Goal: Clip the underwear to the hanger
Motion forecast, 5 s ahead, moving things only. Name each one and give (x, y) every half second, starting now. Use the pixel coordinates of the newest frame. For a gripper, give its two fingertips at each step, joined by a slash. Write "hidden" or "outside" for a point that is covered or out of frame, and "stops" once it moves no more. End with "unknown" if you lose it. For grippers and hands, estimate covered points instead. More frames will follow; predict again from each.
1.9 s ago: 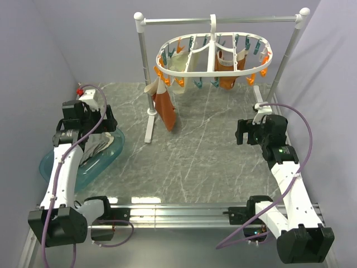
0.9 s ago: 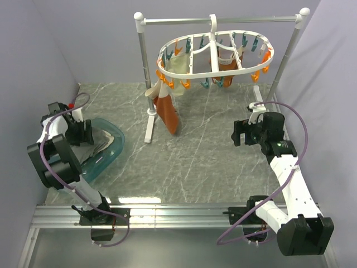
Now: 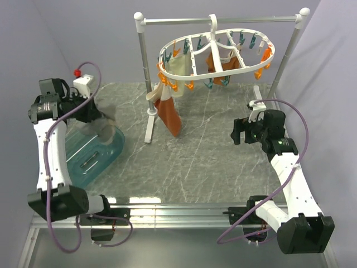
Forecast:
grey underwear with beige waistband: (100, 126) (149, 161) (181, 160) (183, 160) (183, 160) (183, 160) (184, 161) (195, 166) (193, 161) (194, 159) (195, 158)
robot's left gripper: (101, 115)/(101, 115) (149, 151)/(149, 151) (186, 146)/(187, 146) (168, 150)/(172, 160) (177, 170)/(171, 184) (189, 180)/(178, 187) (185, 180)/(185, 180) (179, 169)/(179, 169) (177, 156)/(177, 156) (173, 150)/(173, 158) (175, 164)/(171, 172)
robot's right gripper: (232, 135)/(249, 131) (230, 135)/(247, 130) (230, 141)/(246, 135) (223, 146)/(233, 143) (206, 153)/(212, 152) (199, 151)/(204, 150) (202, 151)/(202, 151) (219, 152)/(219, 152) (214, 144)/(216, 144) (226, 144)/(230, 140) (227, 157)/(227, 152)

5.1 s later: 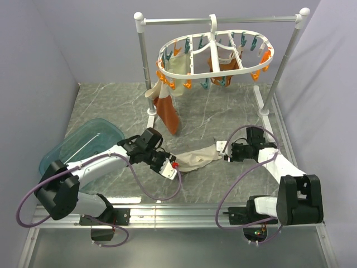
grey underwear with beige waistband: (195, 158) (195, 158) (195, 158) (195, 158) (195, 158) (193, 158) (192, 159) (192, 159) (197, 158) (200, 156) (202, 161)
robot's left gripper: (175, 164)/(171, 171) (174, 160)/(170, 170) (173, 157)/(168, 167) (172, 157)/(168, 167) (173, 156)/(168, 166) (173, 156)/(168, 166) (174, 160)/(170, 167) (176, 166)/(172, 172) (175, 166)/(175, 166) (174, 151)/(174, 151) (174, 162)/(174, 162)
robot's right gripper: (225, 157)/(225, 152) (219, 157)/(219, 151) (218, 161)/(217, 158) (216, 156)/(216, 156) (217, 159)/(217, 153) (216, 158)/(217, 154) (214, 156)/(214, 156) (214, 154)/(214, 154) (220, 147)/(220, 147) (237, 143)/(237, 143) (246, 153)/(246, 153)

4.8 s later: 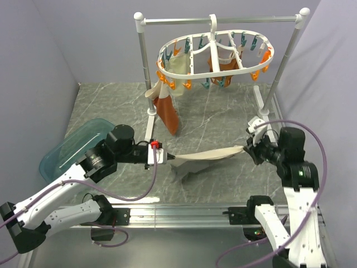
grey underwear with beige waistband: (202, 161) (203, 161) (206, 148) (204, 154) (201, 166) stops
robot's left gripper: (174, 157)/(174, 157) (172, 140)/(172, 140) (175, 132)/(175, 132) (174, 152)/(174, 152) (167, 126)/(171, 131) (182, 140)/(184, 149) (179, 145)/(182, 152) (171, 143)/(176, 150) (174, 133)/(178, 152) (165, 104)/(179, 118) (167, 93)/(180, 106)
robot's right gripper: (244, 148)/(244, 148) (244, 144)/(244, 144) (247, 130)/(247, 130) (253, 147)/(253, 147) (231, 134)/(244, 130) (237, 146)/(239, 146) (233, 154)/(233, 153) (233, 162)/(234, 162) (242, 129)/(252, 125) (233, 105)/(250, 93) (198, 90)/(211, 75)

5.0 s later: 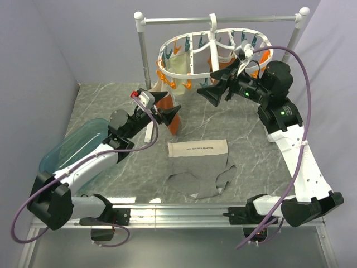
teal clip: (204, 84) (204, 84) (205, 84) (208, 85) (210, 85) (212, 85) (213, 86) (213, 88) stops
robot's left gripper: (167, 93)/(180, 105) (173, 87)/(185, 98) (177, 99)/(187, 110) (199, 94)/(209, 105) (203, 85)/(213, 94) (211, 80)/(221, 89) (215, 84)/(218, 87) (215, 86)/(218, 88) (215, 88)/(218, 91) stops
robot's right gripper: (197, 89)/(209, 75) (188, 90)/(201, 76) (199, 91)/(213, 78) (220, 82)/(233, 76) (221, 87)/(230, 82) (223, 90)/(230, 86) (218, 93)/(226, 87) (214, 94)/(223, 84) (209, 93)/(217, 83) (208, 91)/(216, 82) (207, 89)/(214, 82)

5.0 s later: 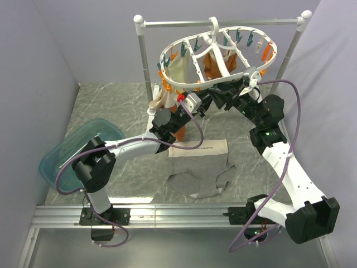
grey underwear with beige waistband: (200, 168) (200, 168) (200, 168) (200, 168) (200, 168) (202, 168) (201, 168) (200, 168) (203, 169) (196, 164) (191, 139)
robot's left gripper: (215, 89)/(218, 92) (211, 92)/(217, 99) (175, 113)/(181, 120) (164, 151)/(172, 149) (169, 150)/(176, 147) (179, 152)/(179, 152) (176, 150)/(186, 152) (178, 151)/(189, 153) (187, 152)/(187, 152) (186, 144)/(186, 144) (191, 119)/(191, 119)
robot's right gripper: (208, 88)/(214, 82) (211, 83)/(213, 82) stops

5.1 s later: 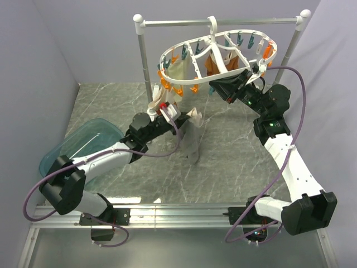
grey underwear with beige waistband: (190, 135) (194, 138) (193, 130) (194, 123) (195, 119) (196, 117) stops
robot's left gripper: (191, 115)/(191, 115) (196, 115)/(196, 115) (196, 109)/(196, 109) (197, 101)/(197, 101) (198, 95)/(198, 95) (199, 92)/(199, 92) (200, 92)/(200, 92) (201, 92)/(201, 92) stops
robot's right gripper: (210, 81)/(212, 80) (211, 81)/(212, 79) (210, 82)/(211, 81) (210, 81)/(211, 80) (210, 81)/(211, 80) (209, 81)/(210, 80) (208, 82)/(208, 81) (207, 82)/(207, 81) (206, 82)/(207, 81) (205, 84)/(206, 81) (203, 89)/(205, 82)

